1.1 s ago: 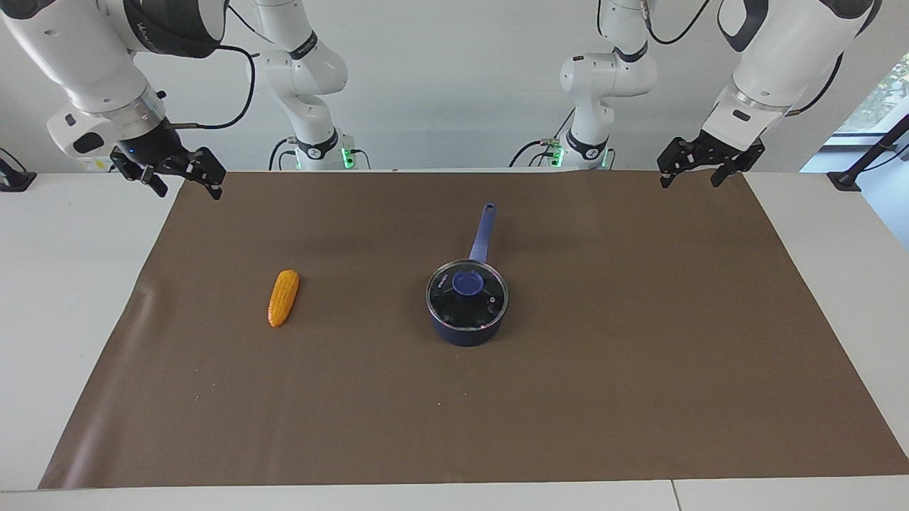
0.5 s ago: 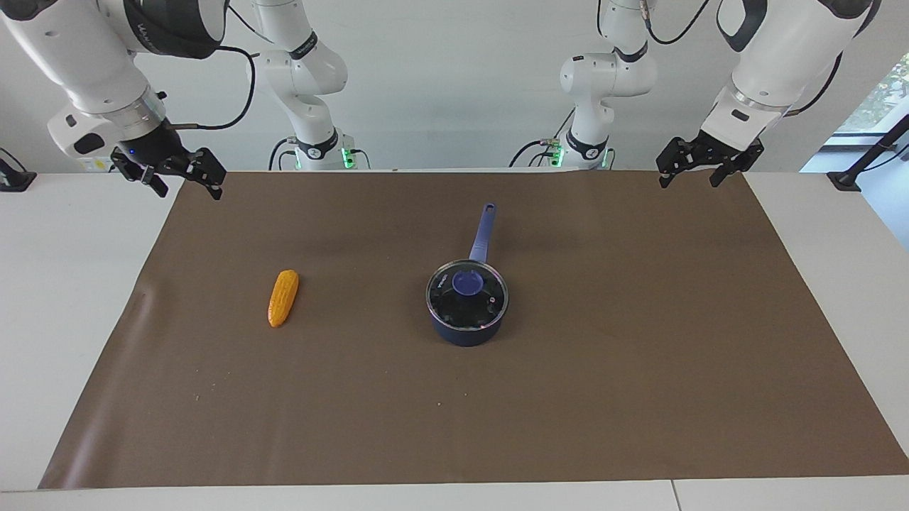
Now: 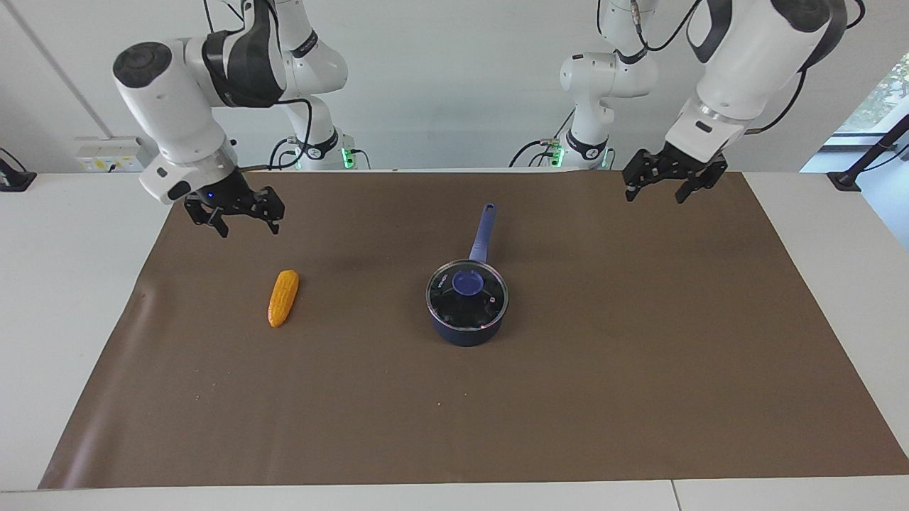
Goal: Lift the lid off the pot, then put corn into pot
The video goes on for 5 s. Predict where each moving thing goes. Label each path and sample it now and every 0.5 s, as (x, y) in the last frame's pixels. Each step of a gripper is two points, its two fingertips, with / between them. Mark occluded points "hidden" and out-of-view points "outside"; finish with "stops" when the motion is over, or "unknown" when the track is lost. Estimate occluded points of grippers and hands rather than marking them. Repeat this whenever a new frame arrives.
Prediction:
yellow corn cob: (283, 298) (283, 298) (283, 298) (284, 298) (287, 290) (298, 280) (306, 278) (344, 281) (394, 285) (464, 305) (463, 305)
glass lid with blue knob: (467, 294) (467, 294) (467, 294) (467, 294) (467, 294) (467, 294) (467, 294) (508, 280) (565, 262) (681, 277) (694, 290)
robot's left gripper: (630, 199)/(676, 200) (498, 276)/(543, 276) (464, 281)/(509, 283) (455, 285)/(498, 287) (448, 285)/(490, 289) (447, 285)/(487, 289) (451, 286)/(481, 289) (451, 273)/(481, 276) (553, 252)/(585, 250) (682, 271)/(711, 271) (682, 283)/(709, 284)
robot's right gripper: (227, 234)/(274, 231) (259, 281)/(298, 280) (266, 284)/(303, 283) (278, 285)/(295, 285) (266, 268)/(285, 267) (290, 258)/(310, 256) (298, 258)/(318, 257) (328, 262)/(347, 261) (386, 267)/(405, 266) (455, 291)/(473, 292) (457, 288)/(475, 289)

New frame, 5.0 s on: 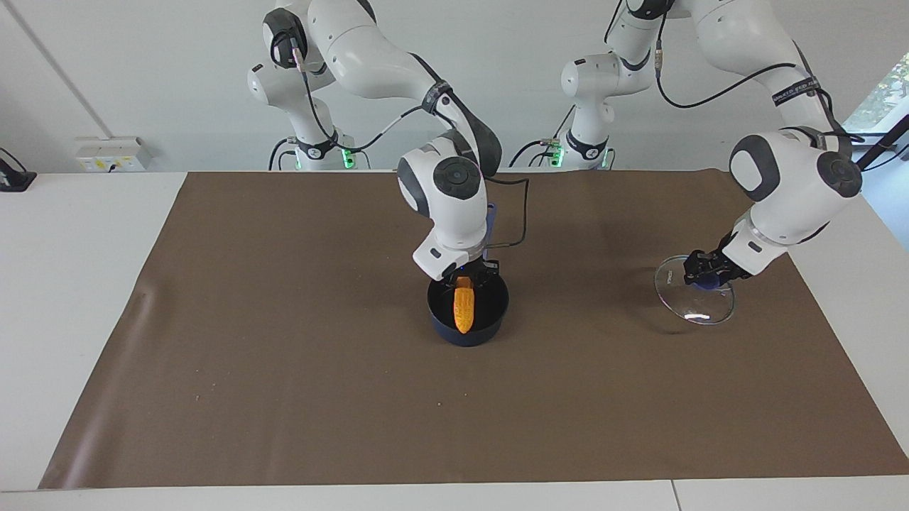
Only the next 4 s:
robot's left gripper: (684, 283)/(711, 284) (673, 287)/(699, 288) (672, 288)/(698, 289) (669, 286)/(707, 290) (686, 266)/(729, 268) (686, 204)/(731, 203) (673, 192)/(719, 193) stops
robot's right gripper: (456, 289)/(474, 290) (457, 285)/(477, 287) (415, 288)/(457, 293) (247, 226)/(300, 231) (200, 209)/(251, 211) (188, 198)/(237, 200) (180, 201)/(230, 204) (175, 201)/(224, 205) (172, 201)/(222, 204)

